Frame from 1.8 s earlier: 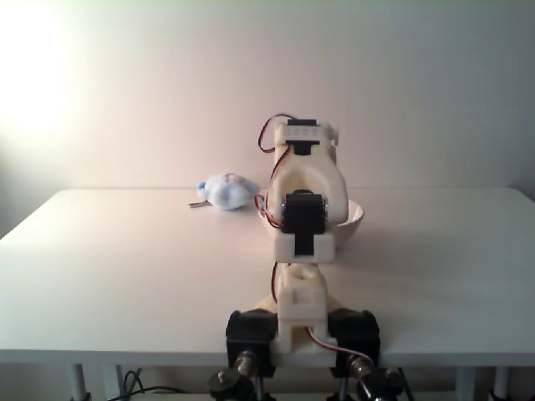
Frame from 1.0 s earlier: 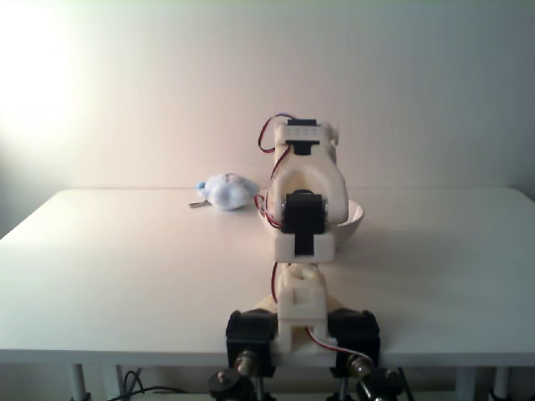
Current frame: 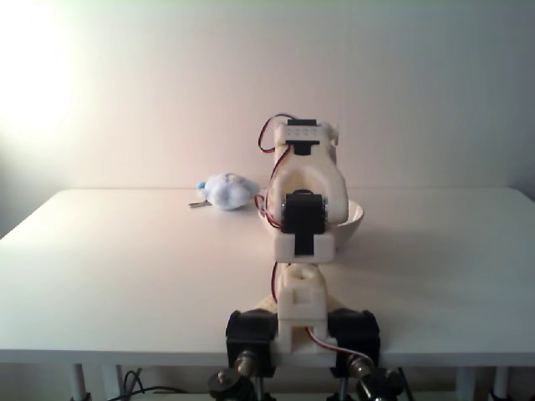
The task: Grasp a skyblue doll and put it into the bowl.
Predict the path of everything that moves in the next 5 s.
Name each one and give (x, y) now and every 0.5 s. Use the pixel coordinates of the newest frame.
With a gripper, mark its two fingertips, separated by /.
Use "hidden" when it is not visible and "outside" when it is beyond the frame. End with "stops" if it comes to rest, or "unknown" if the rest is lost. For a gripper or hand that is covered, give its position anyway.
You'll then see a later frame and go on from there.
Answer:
white robot gripper: (299, 250)/(307, 251) (299, 250)/(307, 251) (299, 236)/(307, 238) (294, 192)/(307, 195) (275, 164)/(306, 169) (243, 134)/(306, 148) (230, 104)/(306, 126) (227, 83)/(303, 109) (227, 75)/(297, 101) (216, 82)/(282, 107) (198, 110)/(263, 132)

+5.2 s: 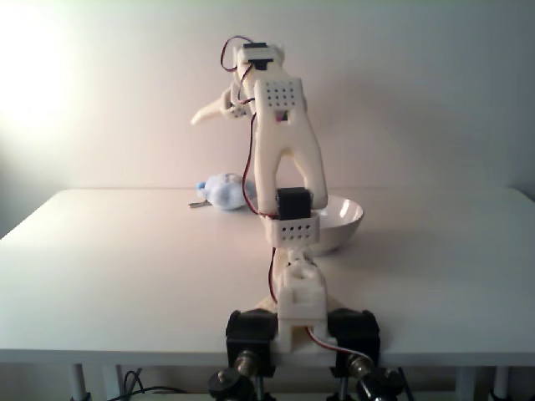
sky-blue plush doll: (227, 191) (227, 191) (227, 191) (231, 191) (222, 195) (222, 195) (235, 192) (247, 185) (253, 149) (273, 119) (298, 103)
white robot gripper: (191, 124)/(257, 145) (181, 133)/(255, 165) (184, 155)/(256, 187) (187, 171)/(256, 200) (186, 180)/(255, 207) (191, 190)/(252, 207) (211, 198)/(252, 207) (230, 195)/(253, 200) (241, 165)/(258, 168) (262, 134)/(278, 137) (287, 116)/(303, 118)

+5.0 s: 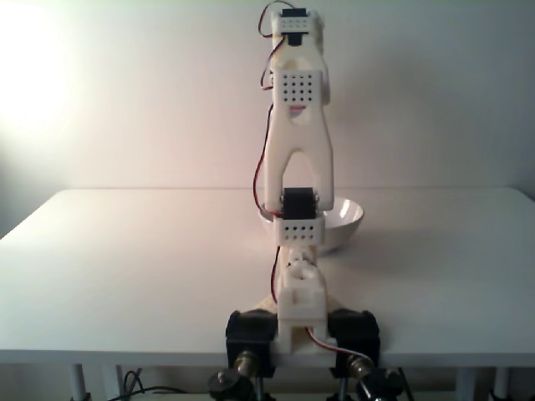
sky-blue plush doll: (298, 103) (304, 94) (304, 102) (308, 114) (318, 130) (324, 138) (324, 138) (324, 138) (324, 138) (324, 138) (323, 195)
white robot gripper: (287, 116)/(303, 118) (293, 107)/(309, 109) (293, 117)/(309, 119) (298, 131)/(314, 133) (307, 149)/(325, 151) (314, 157)/(332, 158) (314, 157)/(332, 158) (314, 157)/(332, 158) (314, 157)/(332, 158) (313, 157)/(332, 158) (255, 128)/(334, 158)

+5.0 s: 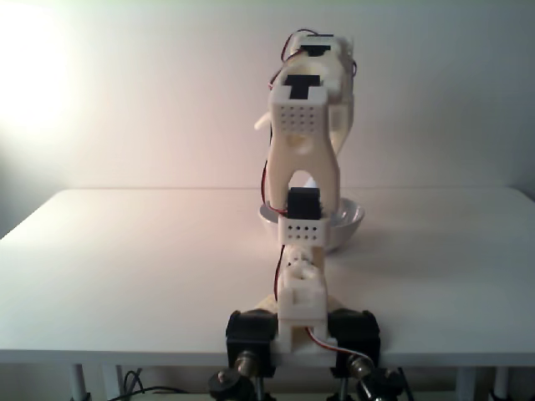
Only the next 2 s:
sky-blue plush doll: (323, 195) (330, 208) (336, 218) stops
white robot gripper: (255, 128)/(334, 158) (283, 139)/(333, 153) (305, 149)/(329, 149) (302, 149)/(314, 149) (298, 185)/(307, 186)

